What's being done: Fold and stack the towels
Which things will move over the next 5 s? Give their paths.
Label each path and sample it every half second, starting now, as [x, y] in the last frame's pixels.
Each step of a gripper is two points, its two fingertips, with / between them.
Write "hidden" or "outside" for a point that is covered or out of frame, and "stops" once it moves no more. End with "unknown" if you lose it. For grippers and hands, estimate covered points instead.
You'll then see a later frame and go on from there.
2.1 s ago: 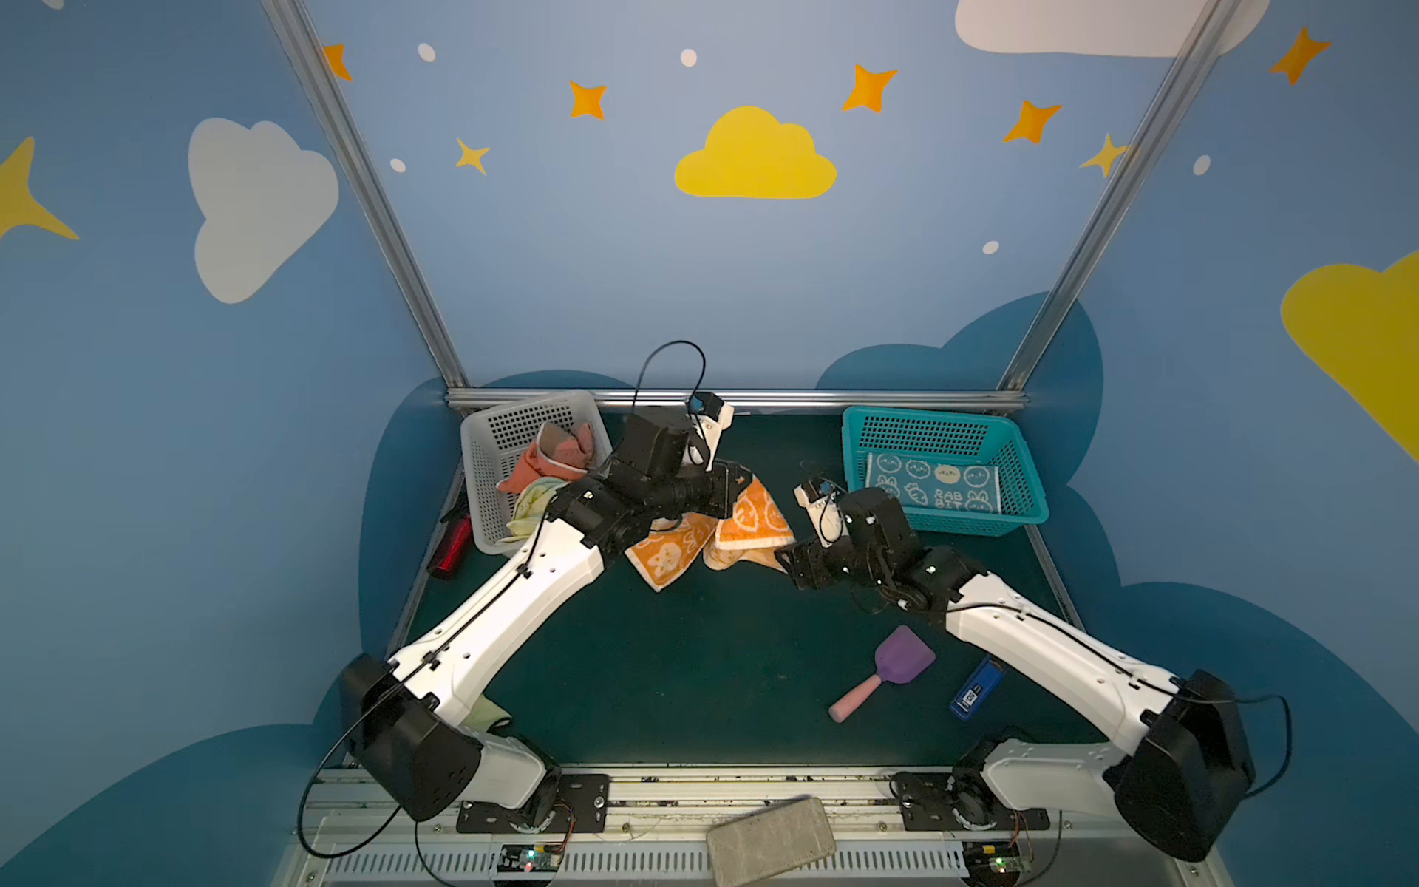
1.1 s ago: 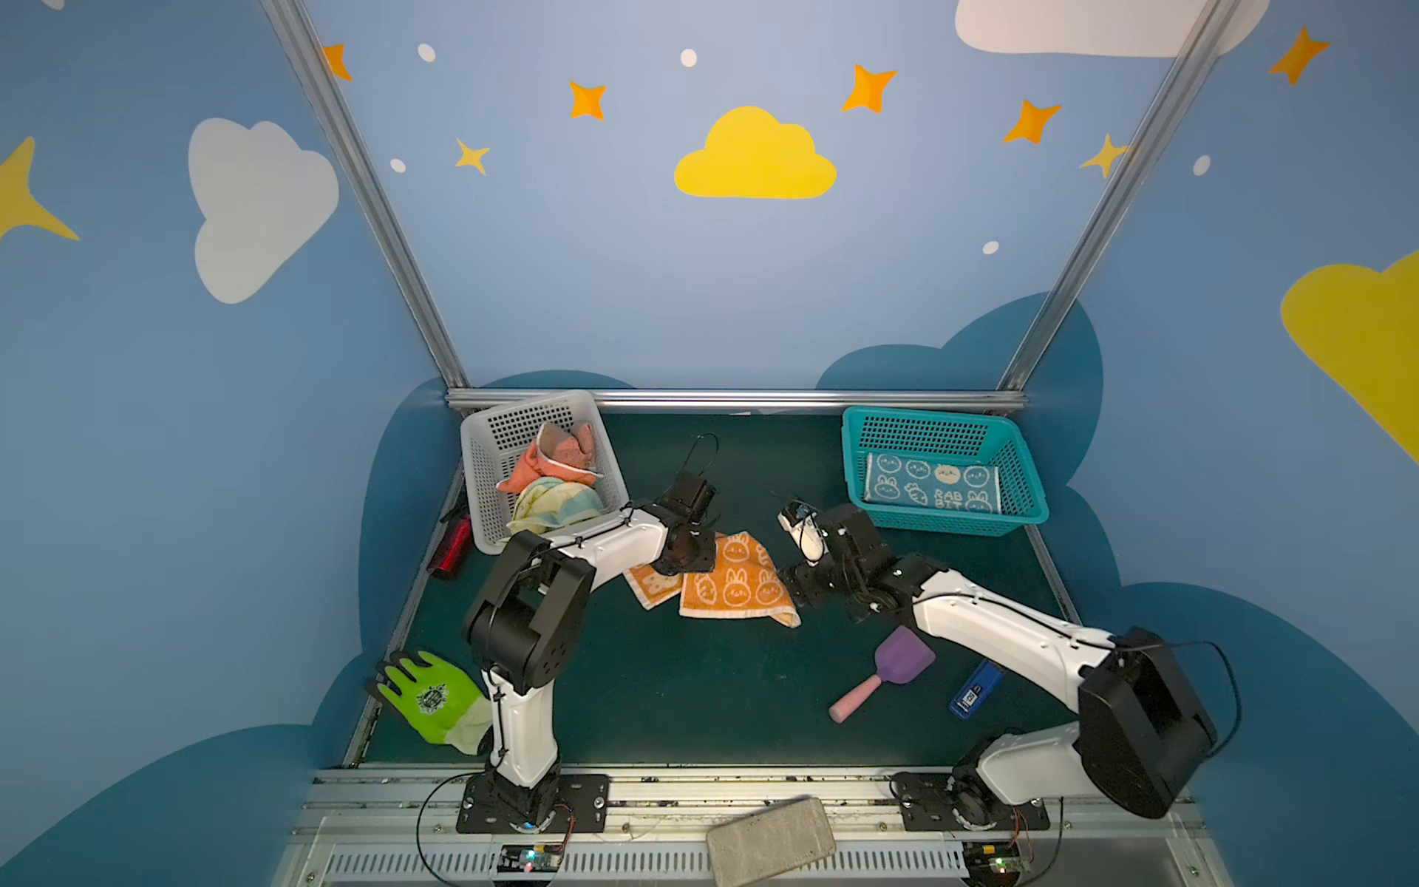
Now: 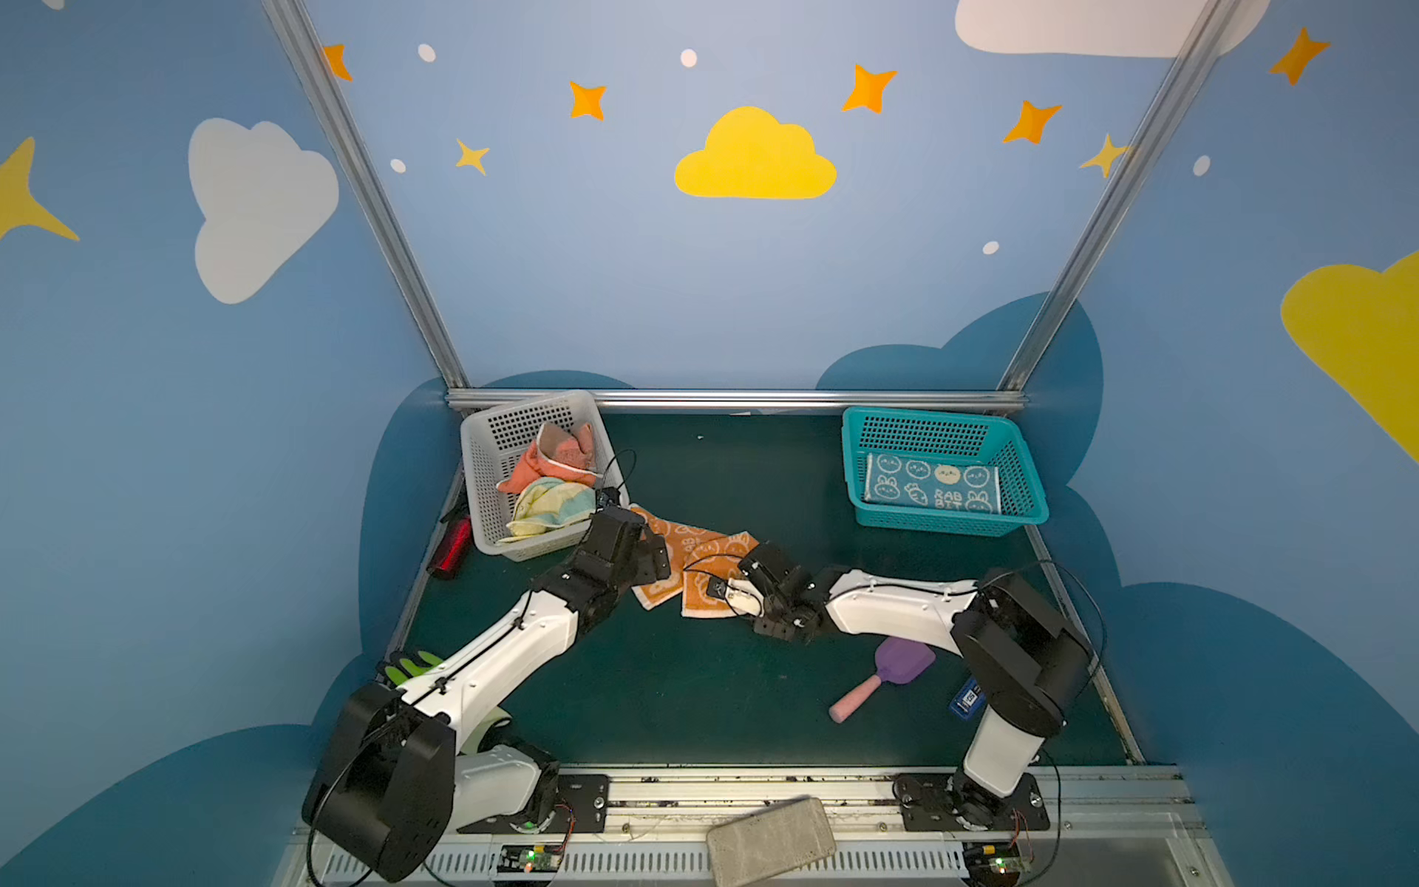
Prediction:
orange bunny-print towel: [696, 563] [706, 561] [707, 557] [705, 557] [707, 557] [715, 562] [718, 565] [719, 565] [734, 528] [760, 504] [752, 539]
left gripper: [667, 550]/[667, 577] [680, 563]/[675, 591] [714, 593]/[698, 619] [728, 593]/[704, 619] [717, 585]/[697, 605] [723, 558]/[711, 572] [724, 548]/[716, 558] [723, 542]/[717, 551] [727, 461]/[723, 468] [705, 446]/[703, 453] [676, 448]/[672, 455]
right gripper: [749, 614]/[765, 634] [757, 580]/[782, 602] [765, 565]/[785, 585] [766, 562]/[787, 584] [770, 559]/[792, 581] [776, 573]/[792, 594] [783, 585]/[794, 600] [793, 587]/[800, 596] [816, 481]/[820, 488] [843, 454]/[848, 461] [856, 448]/[860, 455]

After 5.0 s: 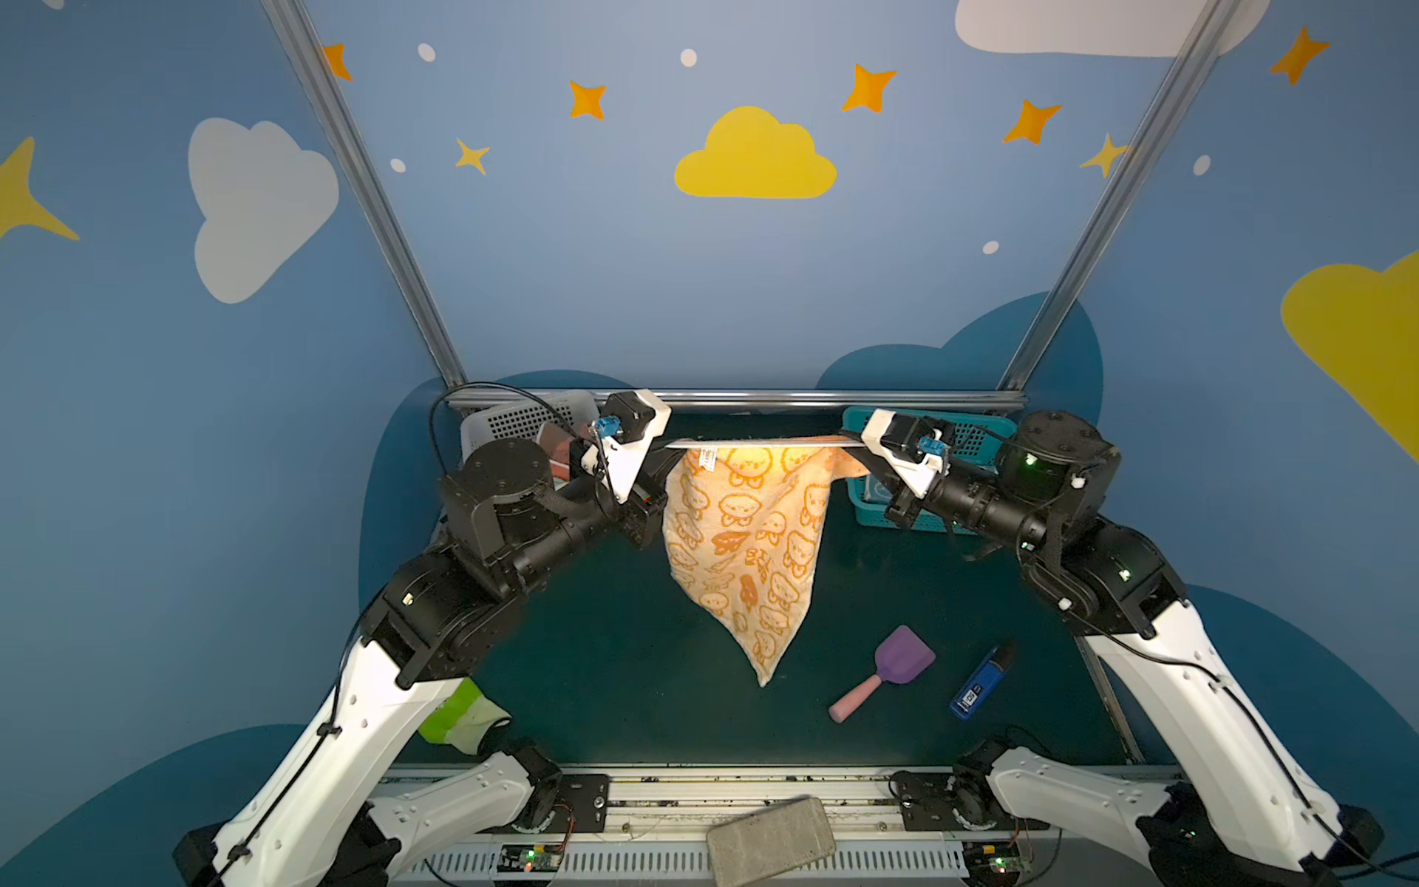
orange bunny-print towel: [752, 539] [755, 541] [752, 517] [746, 498] [741, 506] [736, 521] [730, 533] [724, 536] [725, 549] [725, 560] [725, 570]
left gripper: [676, 448]/[672, 455] [694, 437]/[690, 444] [718, 419]/[714, 426] [694, 414]/[690, 420] [690, 415]/[686, 422] [691, 419]/[687, 425] [692, 427]/[688, 434] [694, 456]/[689, 462] [694, 493]/[689, 500] [690, 535]/[684, 548] [686, 578]/[676, 599]
right gripper: [856, 448]/[860, 455] [830, 438]/[835, 445] [814, 432]/[818, 439] [828, 423]/[833, 430] [821, 419]/[826, 425] [808, 415]/[813, 422] [796, 420]/[800, 427] [783, 460]/[787, 467] [788, 493]/[792, 499] [788, 529]/[795, 539] [786, 567]/[797, 580]

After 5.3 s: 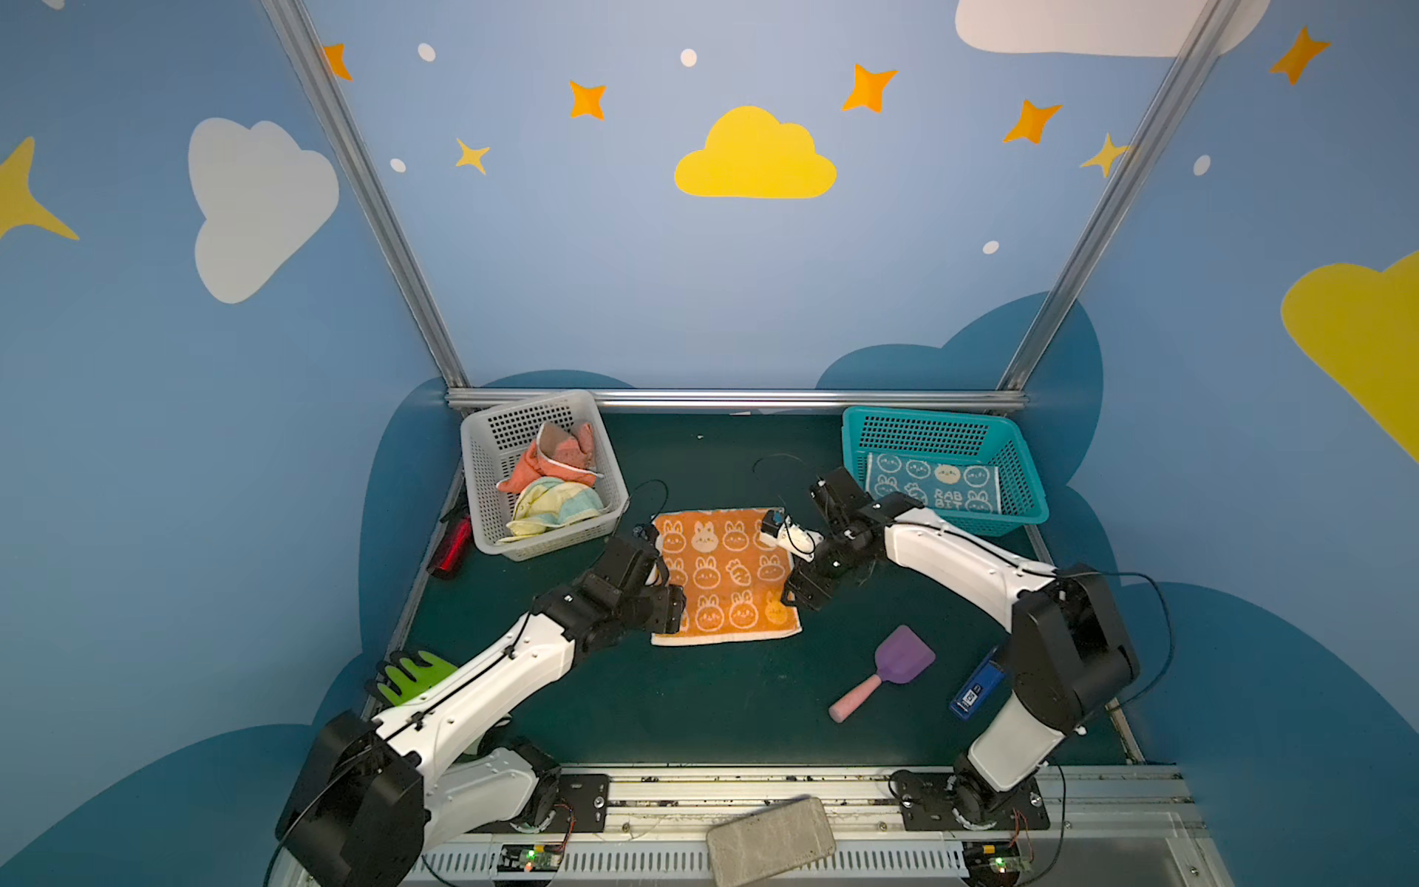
orange bunny-print towel: [725, 577] [725, 577] [725, 577] [725, 577] [725, 577] [727, 575] [734, 541] [722, 525] [727, 578] [731, 573] [728, 552]
left gripper: [683, 603]/[672, 630] [698, 541]/[689, 568] [692, 506]/[670, 517] [686, 517]/[663, 526] [682, 520]/[663, 526] [675, 519]/[666, 522] [688, 485]/[682, 491] [674, 489]/[669, 496] [661, 522]/[658, 529] [676, 510]/[672, 517] [679, 514]/[666, 528]
right gripper: [785, 590]/[798, 605] [778, 512]/[798, 528] [769, 508]/[787, 521] [768, 505]/[786, 517] [764, 513]/[779, 520] [766, 511]/[775, 516] [783, 475]/[790, 481] [799, 489]/[804, 495] [811, 521]/[816, 528] [803, 505]/[808, 511] [795, 488]/[810, 506]

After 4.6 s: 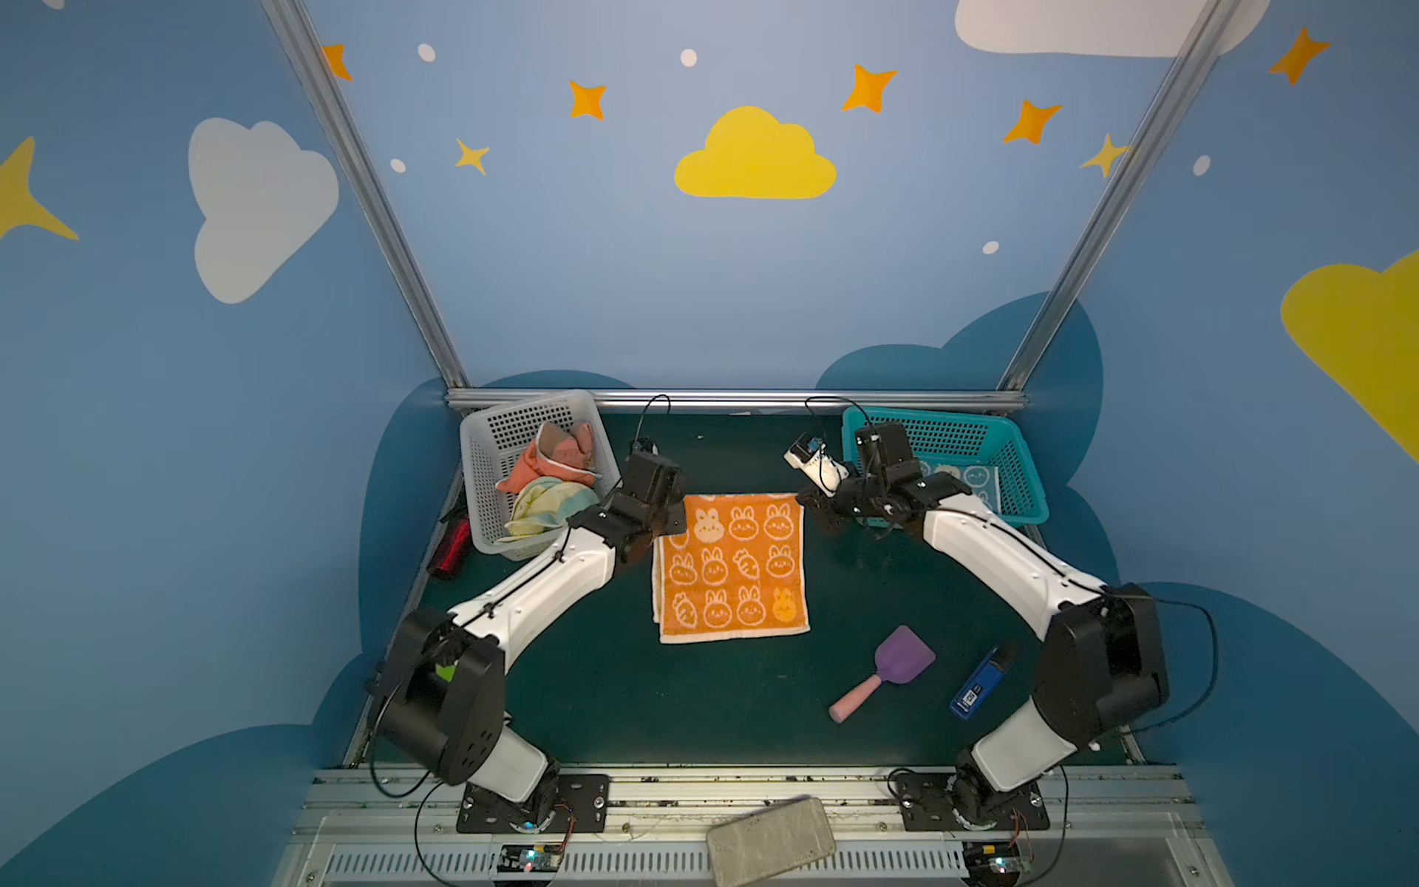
left gripper: [681, 506]/[676, 512] [678, 517]/[663, 532] [686, 524]/[670, 540] [696, 530]/[685, 543] [709, 539]/[703, 548] [721, 561]/[714, 570] [719, 556]/[712, 565] [718, 554]/[711, 562] [716, 552]/[710, 561] [712, 548]/[706, 557] [685, 510]/[680, 517]
right gripper: [800, 499]/[805, 506] [794, 486]/[812, 506] [786, 486]/[804, 504] [769, 497]/[785, 508] [778, 490]/[785, 499] [778, 510]/[792, 521] [780, 537]/[795, 548] [784, 547]/[797, 557] [789, 546]/[798, 555] [791, 530]/[798, 537] [804, 519]/[809, 525]

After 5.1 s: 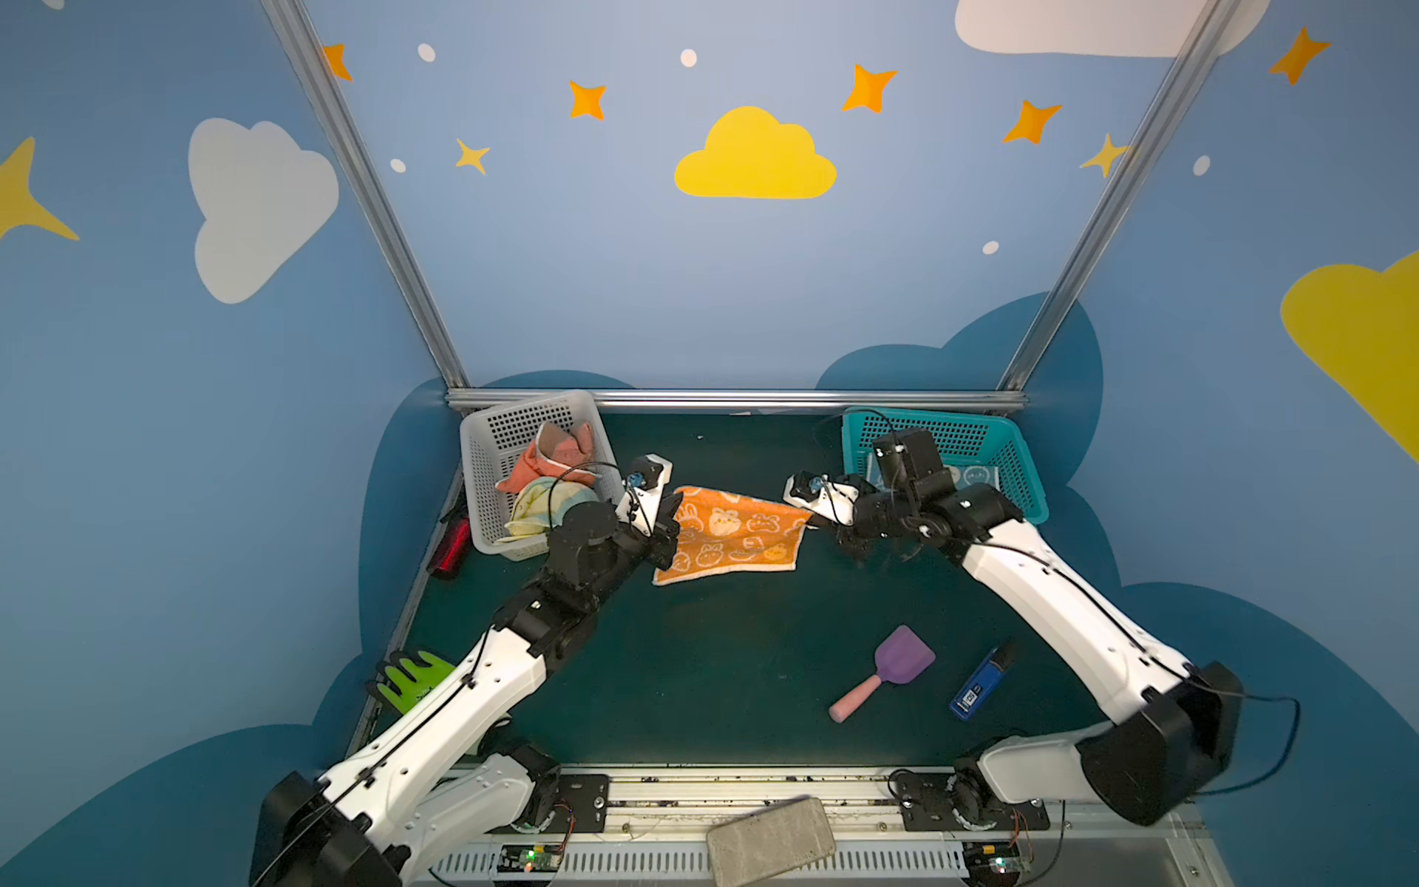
orange bunny-print towel: [727, 534] [745, 601] [747, 574] [748, 583] [752, 599] stops
left gripper: [678, 501]/[674, 508] [681, 532]/[676, 539] [685, 523]/[681, 530] [691, 535]/[687, 542] [698, 591]/[694, 600] [700, 630]/[691, 645] [706, 623]/[691, 654] [710, 622]/[698, 651] [714, 621]/[705, 649] stops
right gripper: [807, 517]/[812, 523] [818, 543]/[823, 550] [794, 508]/[800, 514] [803, 537]/[810, 544] [814, 562]/[820, 569] [814, 589]/[823, 600] [813, 599]/[831, 618] [813, 587]/[830, 604] [812, 575]/[830, 590] [801, 567]/[817, 578] [774, 565]/[787, 572]

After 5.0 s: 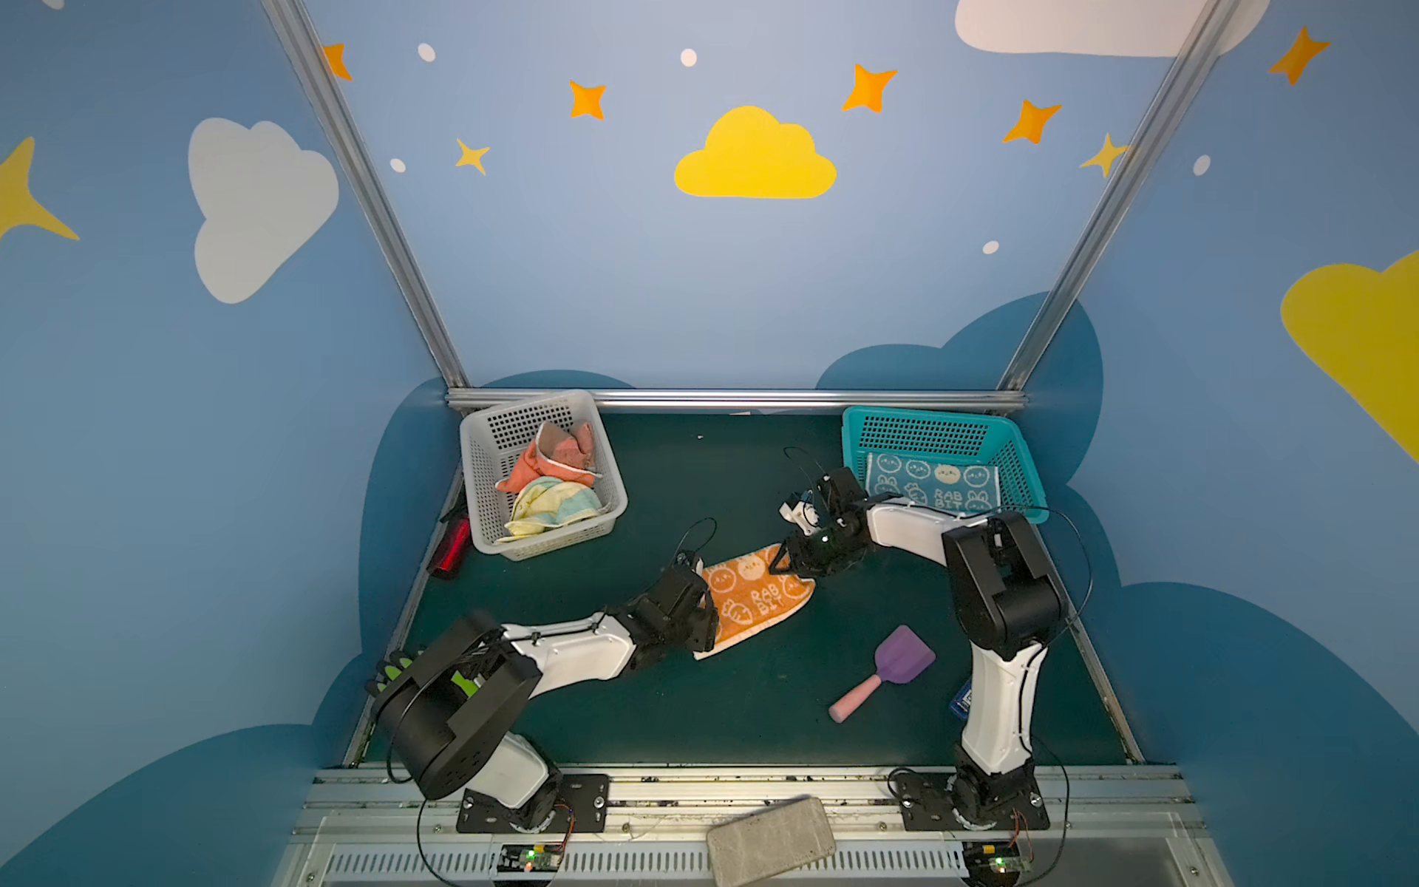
orange bunny-print towel: [749, 597] [741, 599] [789, 508] [854, 486] [902, 476] [925, 484] stops
left gripper: [716, 621]/[709, 648] [721, 612]/[714, 643] [712, 592]/[705, 632] [706, 595]/[701, 635] [702, 597]/[697, 637] [699, 598]/[695, 638] [693, 570]/[690, 610] [612, 488]/[610, 517] [592, 495]/[574, 515] [591, 486]/[573, 504] [588, 441]/[583, 455]
right gripper: [774, 565]/[787, 572] [769, 568]/[778, 574] [812, 468]/[818, 475] [881, 461]/[887, 468] [925, 457]/[931, 467] [932, 459]/[937, 477] [924, 436]/[928, 464] [843, 448]/[849, 486] [797, 512]/[815, 545] [790, 523]/[808, 553] [785, 532]/[805, 559]

